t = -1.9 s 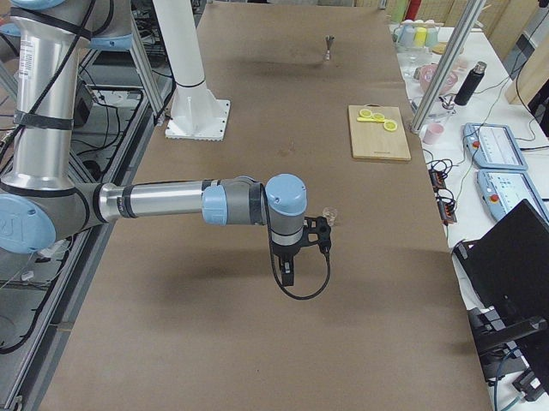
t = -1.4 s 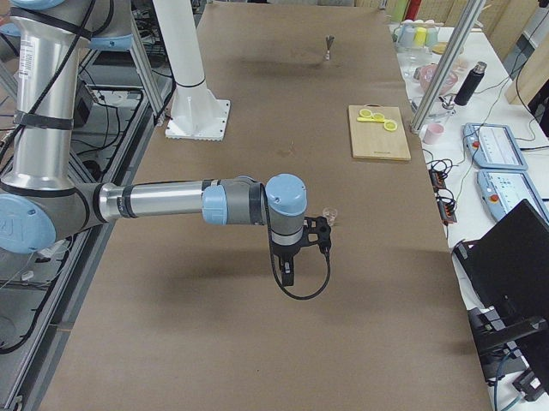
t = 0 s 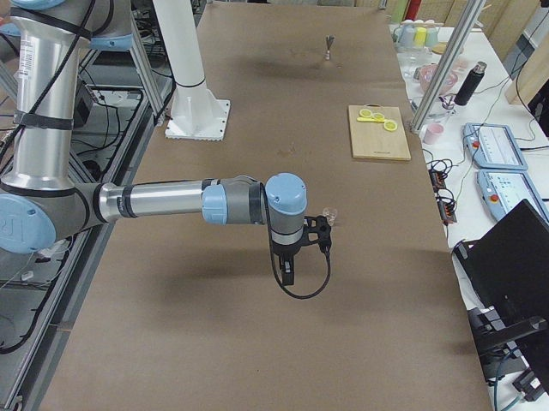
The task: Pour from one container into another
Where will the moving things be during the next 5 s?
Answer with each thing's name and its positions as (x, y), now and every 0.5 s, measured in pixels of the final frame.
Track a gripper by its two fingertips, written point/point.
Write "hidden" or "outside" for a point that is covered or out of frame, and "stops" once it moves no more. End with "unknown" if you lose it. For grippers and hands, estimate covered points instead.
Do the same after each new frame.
robot's left gripper: outside outside outside outside outside (338, 2)/(345, 10) (337, 9)/(345, 17) (331, 16)/(340, 23) (322, 21)/(329, 28) (318, 27)/(324, 36) (316, 34)/(322, 43)
robot's right gripper: (284, 251)/(287, 281) (284, 251)/(287, 281) (284, 251)/(287, 281) (284, 251)/(287, 281) (289, 246)/(294, 276) (293, 240)/(299, 269) (296, 236)/(305, 262) (297, 224)/(311, 248) (298, 211)/(315, 231) (306, 206)/(326, 223) (312, 201)/(329, 219)

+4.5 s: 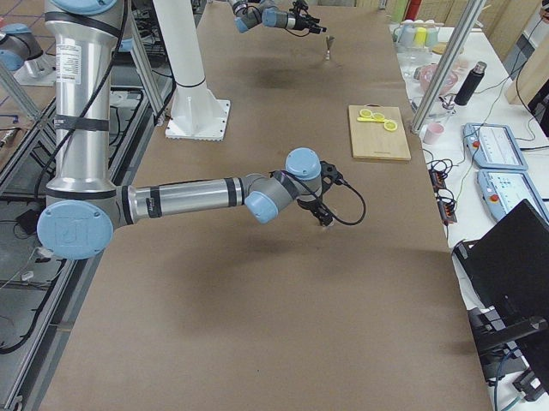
robot's left gripper: (317, 28)/(323, 36) (316, 34)/(322, 43) (320, 40)/(326, 49) (324, 41)/(331, 50) (328, 43)/(335, 51) (328, 44)/(335, 52) (328, 45)/(335, 52) (330, 47)/(335, 52) stops
robot's right gripper: (307, 206)/(327, 223) (312, 201)/(329, 219) (313, 204)/(330, 221) (312, 202)/(329, 219) (312, 207)/(329, 224) (317, 208)/(334, 225) (320, 207)/(335, 224) (322, 211)/(336, 228) stops

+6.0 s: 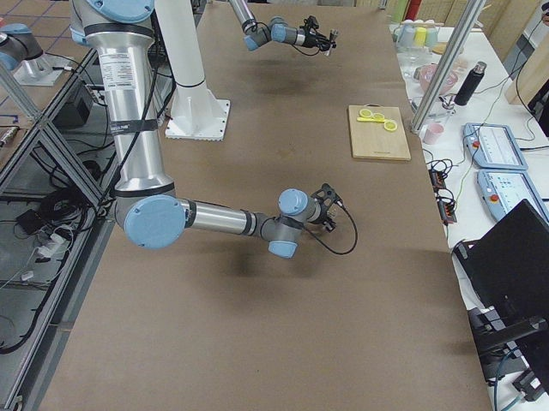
small clear glass cup: (330, 215) (337, 207) (343, 188) (350, 163) (339, 143) (322, 126) (309, 112) (306, 109) (306, 108) (305, 106) (306, 104)
metal jigger: (331, 43) (331, 45) (327, 51) (321, 59) hidden hidden hidden hidden hidden (312, 104) (312, 104)
robot's left gripper: (334, 47)/(335, 49) (333, 51)/(334, 54) (332, 56)/(331, 59) (325, 68)/(322, 71) (323, 84)/(320, 86) (324, 98)/(321, 99) (322, 105)/(318, 106) (320, 111)/(316, 112) (318, 114)/(314, 114) stops
robot's right gripper: (326, 216)/(334, 225) (330, 211)/(338, 220) (340, 189)/(350, 196) (345, 165)/(355, 171) (331, 141)/(342, 146) (312, 127)/(323, 131) (305, 114)/(316, 117) (301, 112)/(312, 115) stops

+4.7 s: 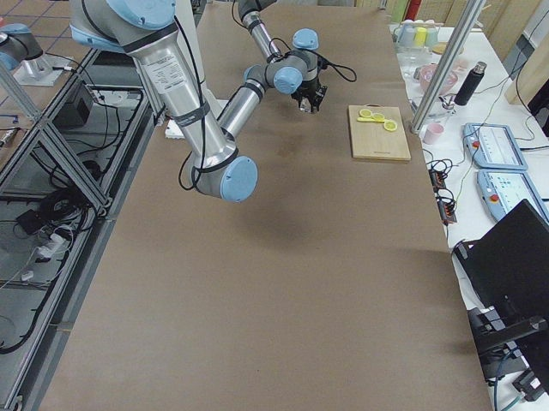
small clear glass cup: (305, 105) (307, 103) (308, 101) (309, 99) (310, 97) (311, 96) (312, 94) (313, 94) (312, 95) (310, 97) (309, 99)

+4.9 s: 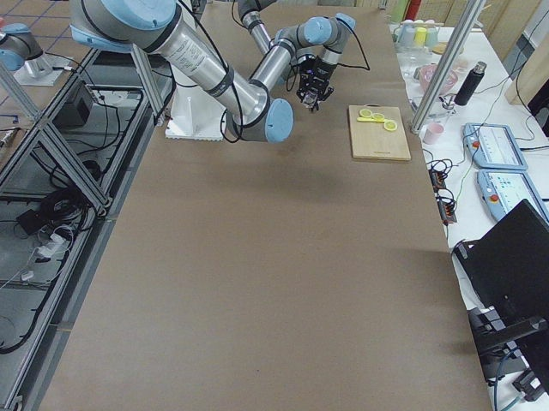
small clear glass cup: (309, 99) (309, 99) (309, 99) (308, 98) (307, 96) (307, 99) (309, 112) (310, 134) (312, 157) (313, 180) (314, 202)
metal jigger: (312, 104) (312, 104) (312, 104) (312, 104) (311, 104) (311, 104) hidden hidden hidden (317, 68) (319, 53)
robot's left gripper: (316, 113)/(312, 114) (316, 113)/(312, 114) (315, 113)/(311, 114) (315, 114)/(310, 114) (314, 114)/(309, 115) (313, 114)/(309, 114) (313, 112)/(308, 113) (315, 104)/(310, 105) (320, 90)/(316, 92) (322, 80)/(318, 82) (324, 64)/(320, 66)
robot's right gripper: (302, 104)/(312, 108) (301, 104)/(311, 108) (301, 103)/(311, 108) (301, 101)/(311, 106) (300, 99)/(311, 104) (296, 103)/(307, 107) (301, 116)/(312, 119) (305, 135)/(317, 138) (307, 158)/(320, 161) (309, 186)/(322, 190) (308, 216)/(321, 221)

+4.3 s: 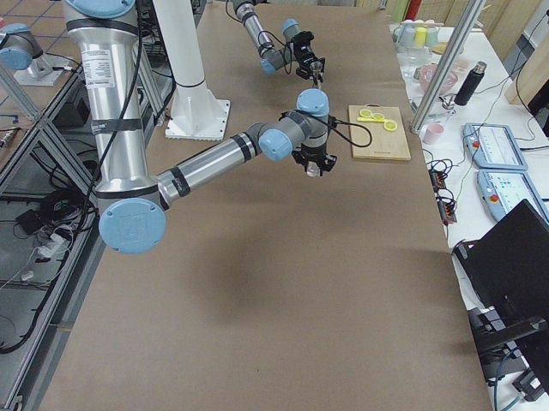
small clear glass cup: (313, 169) (314, 191) (314, 214) (315, 237) (314, 241) (314, 245) (311, 244) (308, 244) (307, 246) (306, 249) (305, 252)
metal jigger: (316, 74) (318, 60) (320, 46) (322, 32) (326, 31) (330, 31) (332, 35) (333, 39) (331, 42) (329, 45) (326, 48)
robot's left gripper: (321, 85)/(316, 86) (323, 72)/(319, 73) (324, 55)/(321, 57) (328, 38)/(326, 41) (333, 35)/(332, 37) (336, 36)/(335, 38) (337, 40)/(338, 42) (338, 43)/(339, 45) (339, 47)/(340, 49) (336, 49)/(337, 51) (330, 52)/(331, 54)
robot's right gripper: (308, 172)/(321, 176) (309, 203)/(322, 207) (307, 227)/(319, 232) (309, 241)/(320, 249) (310, 248)/(320, 257) (308, 245)/(319, 253) (304, 241)/(314, 250) (301, 243)/(311, 252) (300, 248)/(310, 256) stops

